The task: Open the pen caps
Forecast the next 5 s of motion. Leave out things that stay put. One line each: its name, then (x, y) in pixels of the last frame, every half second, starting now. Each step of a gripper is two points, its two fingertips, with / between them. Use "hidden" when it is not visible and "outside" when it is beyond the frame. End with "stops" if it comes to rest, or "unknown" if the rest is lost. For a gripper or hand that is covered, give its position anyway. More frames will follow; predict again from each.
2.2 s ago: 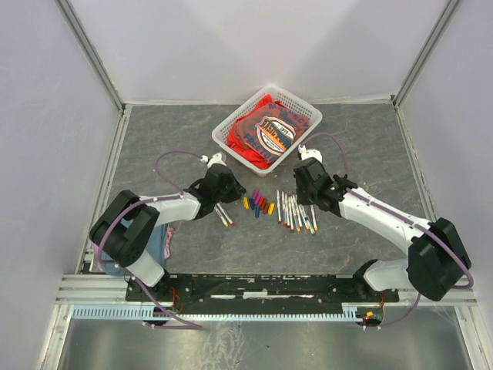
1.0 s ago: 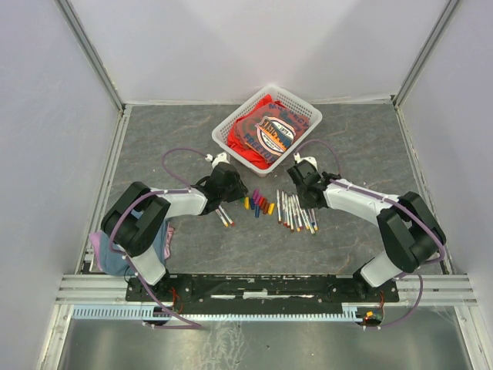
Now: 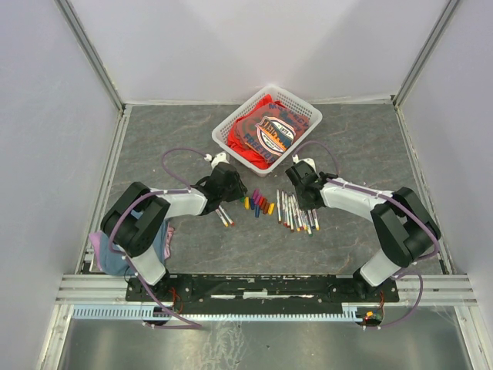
white pen with red end: (224, 212) (224, 212) (224, 212) (224, 212) (224, 212) (224, 212) (224, 212) (226, 210) (227, 210) (234, 212) (235, 211)
yellow pen cap: hidden hidden hidden hidden (215, 200) hidden hidden hidden hidden hidden (225, 199)
robot's left gripper: (240, 191)/(246, 190) (234, 187)/(241, 184) (219, 189)/(228, 184) (205, 196)/(214, 189) (199, 200)/(208, 193) (198, 201)/(207, 194) (199, 201)/(207, 194) (198, 202)/(207, 194) (198, 204)/(209, 195) (205, 205)/(215, 196) (215, 200)/(224, 191)
robot's right gripper: (307, 206)/(309, 205) (303, 198)/(307, 197) (259, 196)/(264, 193) (230, 205)/(236, 202) (221, 212)/(226, 208) (222, 214)/(227, 210) (223, 213)/(227, 210) (225, 212)/(227, 211) (228, 212)/(228, 212) (237, 215)/(237, 215) (235, 214)/(235, 214)

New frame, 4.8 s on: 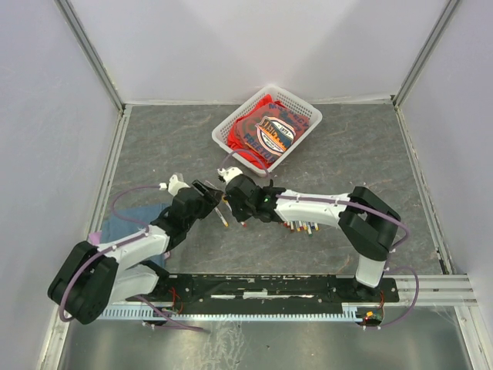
white pen with red end: (235, 211) (234, 211) (234, 211) (235, 208) (240, 206) (245, 205) (253, 202) (277, 206) (297, 209) (307, 210) (310, 210)
yellow pen cap: (225, 199) (226, 200) (225, 199) (227, 197) (232, 193) (236, 191) hidden (236, 183) (236, 189) (238, 194) (241, 193)
robot's left gripper: (212, 202)/(221, 192) (221, 198)/(227, 191) (224, 194)/(225, 192) (226, 190)/(227, 190) (234, 185)/(234, 185) (237, 185)/(237, 184) (237, 172)/(238, 171) (231, 172)/(232, 171) (237, 186)/(238, 185) (239, 190)/(241, 190) (240, 189)/(244, 188)
robot's right gripper: (235, 213)/(235, 213) (233, 213)/(234, 213) (234, 213)/(234, 213) (233, 211)/(235, 210) (233, 209)/(236, 207) (240, 207)/(240, 207) (248, 199)/(249, 199) (264, 201)/(264, 201) (295, 196)/(295, 196) (305, 202)/(305, 202) (307, 205)/(308, 205)

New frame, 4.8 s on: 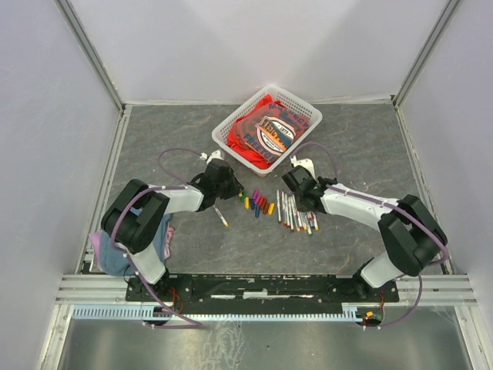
robot's left gripper: (240, 189)/(242, 188) (240, 189)/(245, 187) (239, 188)/(244, 187) (238, 188)/(243, 186) (236, 189)/(241, 187) (225, 184)/(231, 180) (206, 194)/(213, 188) (196, 202)/(203, 195) (193, 204)/(200, 196) (192, 203)/(198, 195) (195, 208)/(202, 199)
robot's right gripper: (306, 205)/(307, 205) (307, 206)/(309, 206) (307, 206)/(310, 206) (306, 206)/(309, 206) (306, 206)/(309, 205) (288, 201)/(293, 199) (239, 205)/(245, 201) (218, 211)/(224, 207) (215, 216)/(221, 212) (221, 214)/(221, 214) (232, 220)/(232, 220)

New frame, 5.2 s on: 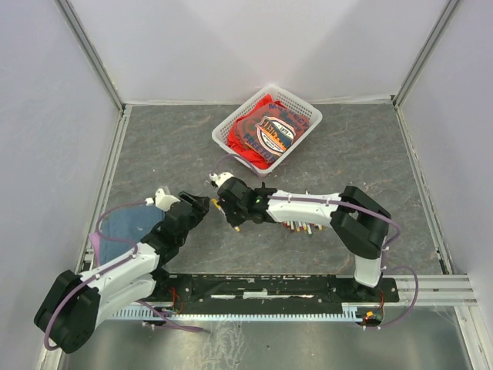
white pen with yellow end: (227, 217) (224, 217) (224, 215) (222, 217) (223, 217) (227, 218) (228, 216) (229, 215) (240, 214) (256, 215) (276, 209)
yellow pen cap: (216, 203) (213, 203) (213, 202) (212, 203) (213, 202) (217, 202) (219, 201) (221, 200) (222, 189) (223, 180) hidden
robot's left gripper: (200, 207)/(207, 198) (209, 198)/(212, 193) (211, 197)/(214, 193) (213, 193)/(213, 193) (215, 191)/(216, 190) (219, 191)/(219, 191) (221, 191)/(222, 191) (222, 190)/(222, 189) (225, 184)/(226, 184) (224, 170)/(225, 169) (240, 182)/(241, 182)
robot's right gripper: (230, 219)/(230, 219) (225, 218)/(225, 218) (225, 215)/(225, 215) (224, 218)/(224, 218) (224, 216)/(226, 215) (223, 212)/(225, 211) (221, 213)/(224, 212) (222, 212)/(222, 212) (231, 204)/(231, 204) (250, 214)/(250, 214) (275, 204)/(275, 204)

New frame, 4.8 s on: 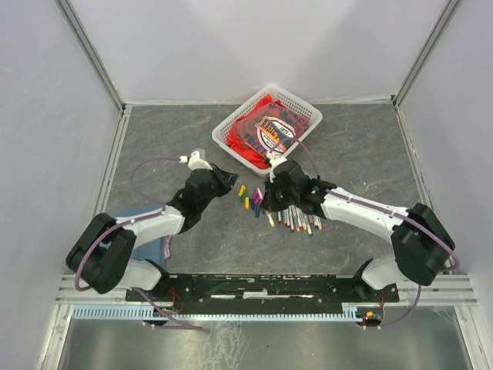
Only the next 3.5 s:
white pen with yellow end: (266, 209) (292, 209) (306, 209) stops
robot's left gripper: (235, 176)/(236, 176) (238, 193)/(239, 193) (237, 196)/(240, 195) (236, 196)/(241, 194) (234, 196)/(239, 194) (231, 190)/(239, 187) (213, 184)/(232, 178) (192, 189)/(212, 181)
robot's right gripper: (263, 205)/(263, 205) (298, 202)/(298, 202) (307, 206)/(307, 206) (306, 208)/(308, 208) (304, 209)/(308, 208) (302, 203)/(307, 202) (319, 187)/(337, 189) (337, 188)/(359, 194)

